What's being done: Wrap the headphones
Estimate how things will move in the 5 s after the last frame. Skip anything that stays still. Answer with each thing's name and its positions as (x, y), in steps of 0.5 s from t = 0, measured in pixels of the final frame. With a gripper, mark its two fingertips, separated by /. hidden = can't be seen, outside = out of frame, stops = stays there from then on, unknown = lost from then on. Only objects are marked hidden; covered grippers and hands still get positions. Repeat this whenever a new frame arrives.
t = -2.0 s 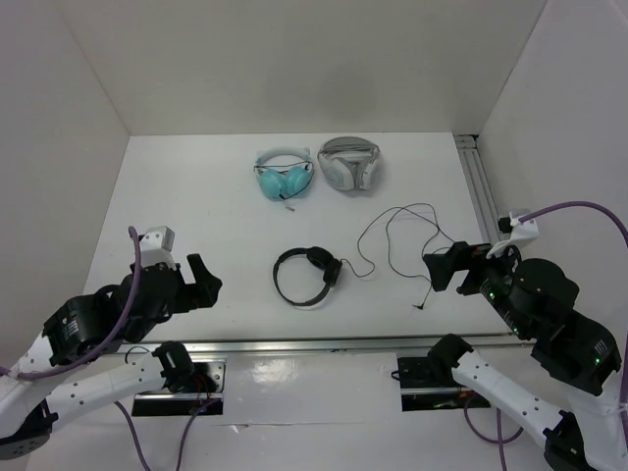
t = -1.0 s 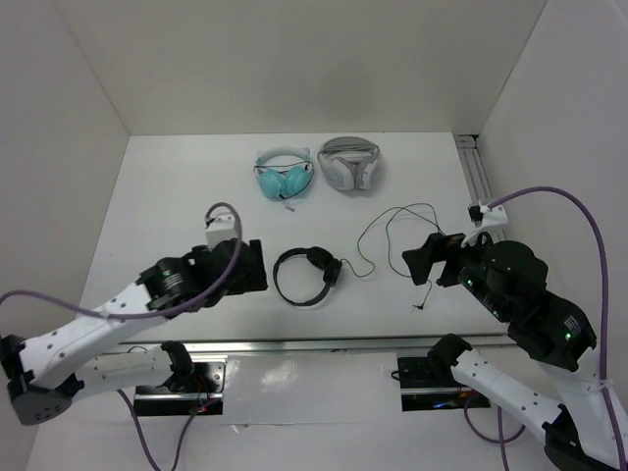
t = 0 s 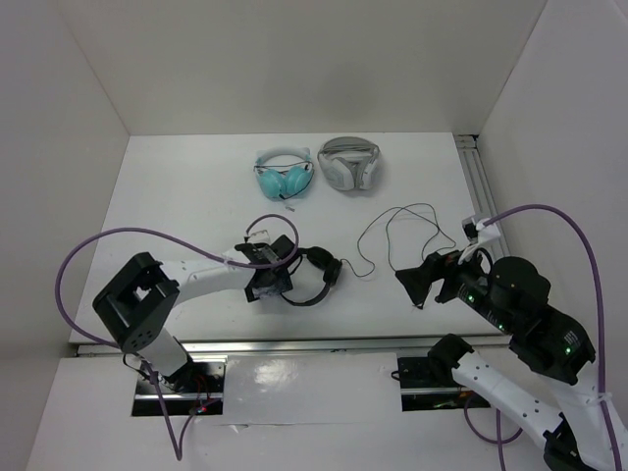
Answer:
black wired headphones: (309, 275) (289, 261) (263, 236) (235, 215) (233, 216) (225, 214) (244, 237) (287, 275) (311, 321) (305, 331) (299, 302)
robot's left gripper: (260, 296)/(283, 289) (273, 292)/(273, 292) (234, 259)/(234, 259) (184, 217)/(184, 217) (184, 216)/(184, 216) (171, 213)/(171, 213) (185, 232)/(185, 232) (254, 256)/(254, 256) (293, 286)/(293, 286) (287, 292)/(287, 292) (273, 269)/(273, 269)
robot's right gripper: (397, 270)/(429, 258) (396, 272)/(427, 259) (361, 267)/(381, 249) (312, 268)/(328, 243) (303, 256)/(325, 233) (322, 252)/(323, 251) (335, 243)/(335, 243) (338, 229)/(338, 229) (330, 240)/(330, 240) (316, 254)/(316, 254) (321, 254)/(321, 254)

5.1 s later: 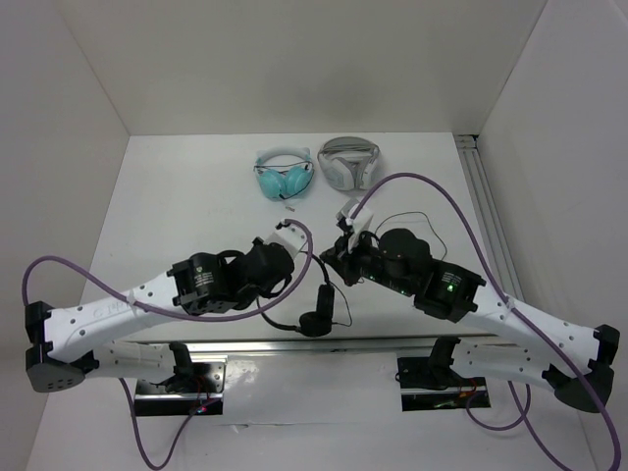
black wired headphones: (298, 297) (274, 240) (254, 240) (298, 292) (321, 320) (319, 328) (314, 320) (307, 310) (305, 285) (296, 245) (274, 207)
robot's left gripper: (271, 267)/(271, 267) (222, 231)/(222, 231) (208, 234)/(208, 234) (271, 273)/(271, 273) (300, 287)/(300, 287) (300, 292)/(300, 292) (296, 281)/(296, 281) (278, 269)/(278, 269) (276, 256)/(276, 256) (252, 230)/(252, 230) (213, 193)/(213, 193)
robot's right gripper: (321, 254)/(321, 254) (352, 238)/(352, 238) (345, 248)/(345, 248) (331, 239)/(331, 239) (328, 242)/(328, 242) (319, 246)/(319, 246) (312, 260)/(312, 260) (302, 265)/(302, 265) (284, 282)/(287, 277) (288, 299)/(289, 298) (299, 307)/(299, 307)

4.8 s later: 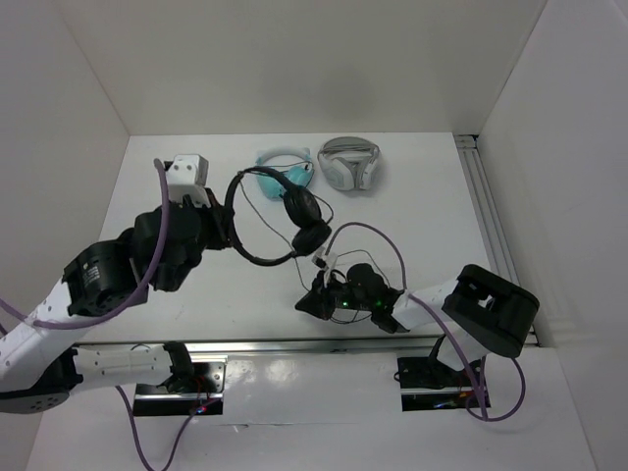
black wired headphones: (281, 217) (263, 193) (245, 187) (258, 218) (286, 259) (308, 282) (315, 305) (311, 308) (302, 291) (292, 261) (263, 212)
robot's left gripper: (231, 209)/(231, 209) (216, 188)/(216, 188) (195, 189)/(195, 189) (213, 216)/(213, 216) (255, 244)/(255, 244) (275, 262)/(275, 262) (291, 279)/(291, 279) (286, 280)/(286, 280) (272, 264)/(272, 264) (252, 242)/(252, 242) (206, 196)/(206, 196)
robot's right gripper: (295, 305)/(295, 304) (310, 300)/(310, 300) (322, 296)/(322, 296) (321, 273)/(321, 273) (327, 231)/(327, 231) (353, 205)/(353, 205) (337, 202)/(337, 202) (323, 213)/(323, 213) (307, 229)/(307, 229) (293, 262)/(293, 262) (298, 299)/(298, 299)

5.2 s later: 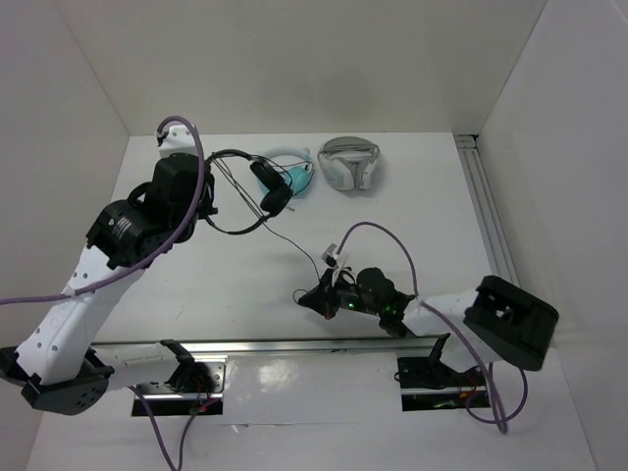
black wired headphones: (250, 191) (248, 217) (279, 265) (316, 307) (313, 297) (292, 261) (267, 213) (245, 179) (246, 215) (281, 261) (305, 290)
robot's left gripper: (201, 192)/(201, 192) (207, 214)/(207, 214) (241, 252)/(241, 252) (289, 290)/(289, 290) (284, 270)/(284, 270) (251, 243)/(251, 243) (219, 206)/(219, 206) (201, 178)/(201, 178) (205, 213)/(205, 213) (250, 257)/(250, 257) (281, 277)/(281, 277)
robot's right gripper: (298, 300)/(298, 300) (302, 291)/(302, 291) (321, 243)/(321, 243) (345, 213)/(345, 213) (330, 217)/(330, 217) (295, 244)/(295, 244) (297, 276)/(297, 276) (294, 300)/(294, 300) (296, 295)/(296, 295) (320, 228)/(320, 228) (330, 211)/(330, 211)

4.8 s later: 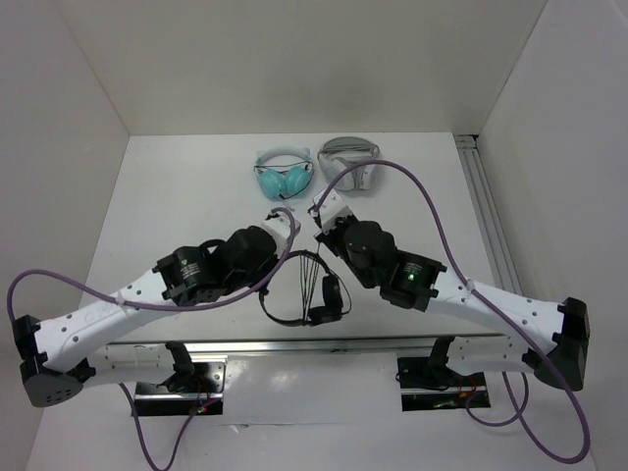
black wired headphones: (305, 291) (305, 288) (309, 265) (308, 240) (310, 235) (293, 222) (280, 226) (285, 250) (301, 284) (304, 307) (299, 317)
robot's left gripper: (274, 272)/(274, 272) (277, 266)/(277, 266) (279, 245)/(279, 245) (268, 221)/(268, 221) (264, 222)/(264, 222) (246, 215)/(246, 215) (229, 222)/(229, 222) (239, 236)/(239, 236) (274, 271)/(274, 271) (276, 290)/(276, 290) (271, 302)/(271, 302)
robot's right gripper: (328, 214)/(328, 214) (330, 204)/(330, 204) (298, 232)/(298, 232) (302, 263)/(302, 263) (306, 272)/(306, 272) (298, 281)/(298, 281) (286, 298)/(286, 298) (276, 299)/(276, 299) (285, 291)/(287, 290) (293, 284)/(301, 277) (292, 283)/(305, 271)

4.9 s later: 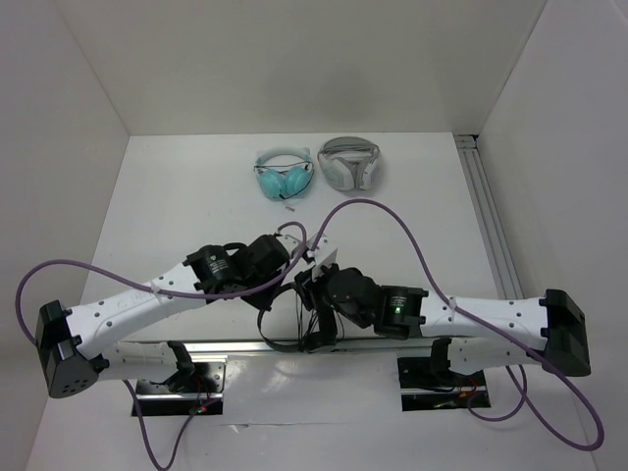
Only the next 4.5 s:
black wired headphones: (299, 319) (297, 311) (309, 280) (346, 249) (391, 231) (412, 235) (425, 250) (430, 256) stops
robot's left gripper: (271, 302)/(271, 302) (266, 296)/(266, 296) (265, 274)/(265, 274) (308, 246)/(308, 246) (366, 227)/(366, 227) (385, 231)/(385, 231) (398, 248)/(400, 248) (374, 252)/(402, 256) (282, 224)/(316, 222) (168, 256)/(204, 252)
robot's right gripper: (292, 283)/(305, 271) (298, 277)/(329, 255) (327, 268)/(361, 252) (358, 240)/(396, 233) (363, 243)/(401, 236) (366, 246)/(403, 238) (366, 250)/(403, 242) (365, 255)/(401, 246) (350, 262)/(386, 248) (365, 269)/(399, 254)

